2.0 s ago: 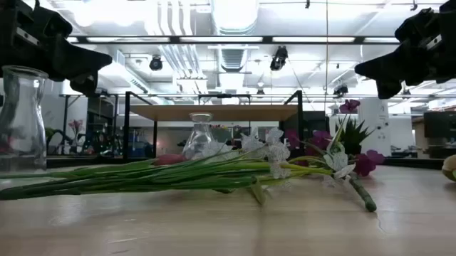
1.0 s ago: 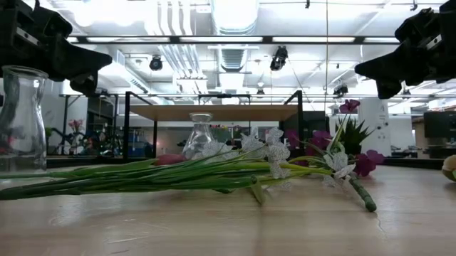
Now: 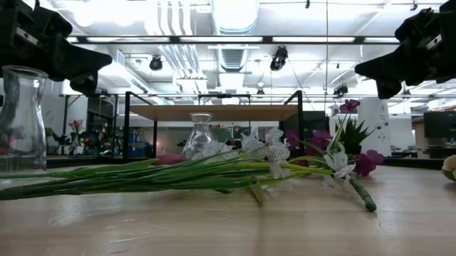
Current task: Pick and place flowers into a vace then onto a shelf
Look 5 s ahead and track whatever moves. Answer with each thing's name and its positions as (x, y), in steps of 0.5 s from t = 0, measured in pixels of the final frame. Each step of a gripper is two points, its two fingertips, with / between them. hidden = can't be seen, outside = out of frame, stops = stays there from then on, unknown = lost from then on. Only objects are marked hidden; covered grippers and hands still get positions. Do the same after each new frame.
robot's right gripper: (356, 69)/(356, 69) (356, 69)/(356, 69) (356, 69)/(356, 69) (356, 68)/(356, 68) (366, 25)/(364, 27) (347, 20)/(341, 37) (310, 31)/(313, 48) (309, 21)/(318, 40) (311, 71)/(329, 82) (334, 119)/(356, 124) (326, 144)/(348, 147)

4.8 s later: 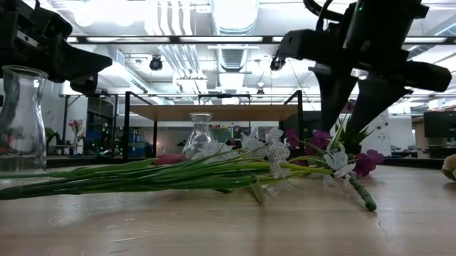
purple flower bunch: (336, 155) (336, 155) (336, 156) (335, 152) (317, 117) (302, 79) (289, 55) (233, 36) (207, 18) (198, 7) (202, 8)
dark red tulip: (212, 175) (212, 175) (212, 175) (212, 175) (223, 176) (246, 178) (251, 178) stops
robot's right gripper: (325, 131)/(347, 135) (326, 164)/(348, 166) (331, 179)/(349, 179) (339, 177)/(340, 177) (325, 139)/(326, 139) (303, 84)/(304, 84) (296, 66)/(296, 66) (251, 49)/(251, 49) (211, 35)/(212, 35) (196, 14)/(197, 15) (202, 5)/(202, 6)

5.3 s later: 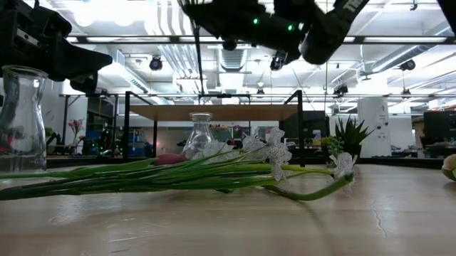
purple flower bunch: (194, 9) (185, 16) (182, 26) (177, 46) (174, 57) (172, 60) (170, 63) stops
robot's right gripper: (187, 10)/(187, 11) (182, 29)/(182, 30) (182, 39)/(182, 40) (182, 61)/(182, 62) (180, 71)/(180, 71) (178, 71)/(183, 76) (177, 73)/(184, 81) (204, 60)/(210, 71) (228, 42)/(234, 56) (243, 63)/(254, 80) (259, 66)/(276, 89)

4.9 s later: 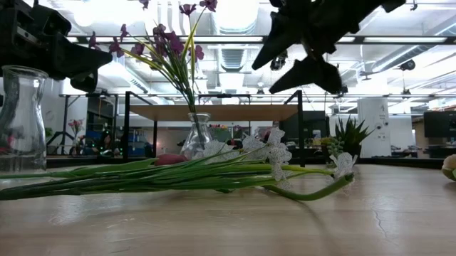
light pink tulip: (452, 169) (452, 169) (452, 169) (452, 169) (452, 169) (452, 169) hidden hidden (452, 169) (450, 170) (435, 170)
robot's right gripper: (254, 68)/(269, 89) (277, 43)/(297, 74) (292, 36)/(323, 69) (398, 94)/outside outside outside outside outside outside outside outside

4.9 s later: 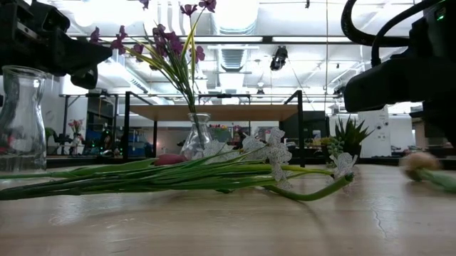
light pink tulip: (438, 176) (417, 137) (367, 98) (323, 81) (297, 85) (283, 69) (277, 47) (268, 35) (258, 27) (248, 19) (223, 19)
robot's right gripper: outside outside (359, 98)/(359, 98) (307, 70)/(307, 70) (283, 79)/(283, 79) (279, 66)/(279, 66) (276, 64)/(276, 64) (268, 30)/(268, 30) (254, 33)/(254, 33) (246, 13)/(246, 13) (219, 5)/(219, 5)

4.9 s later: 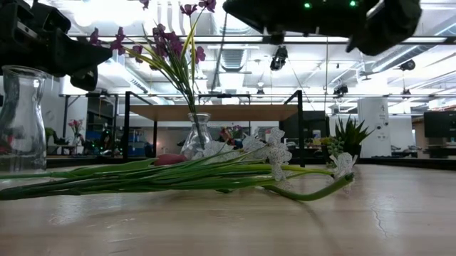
light pink tulip: (226, 16) (211, 34) (207, 55) (207, 65) (207, 75) (210, 81) (217, 83) stops
robot's right gripper: (225, 6)/(225, 6) (210, 27)/(210, 27) (206, 48)/(206, 48) (200, 73)/(200, 73) (199, 78)/(200, 78) (196, 78)/(205, 82) (219, 74)/(229, 81) (227, 39)/(234, 55) (254, 23)/(262, 53) (291, 23)/(319, 46) (449, 42)/outside

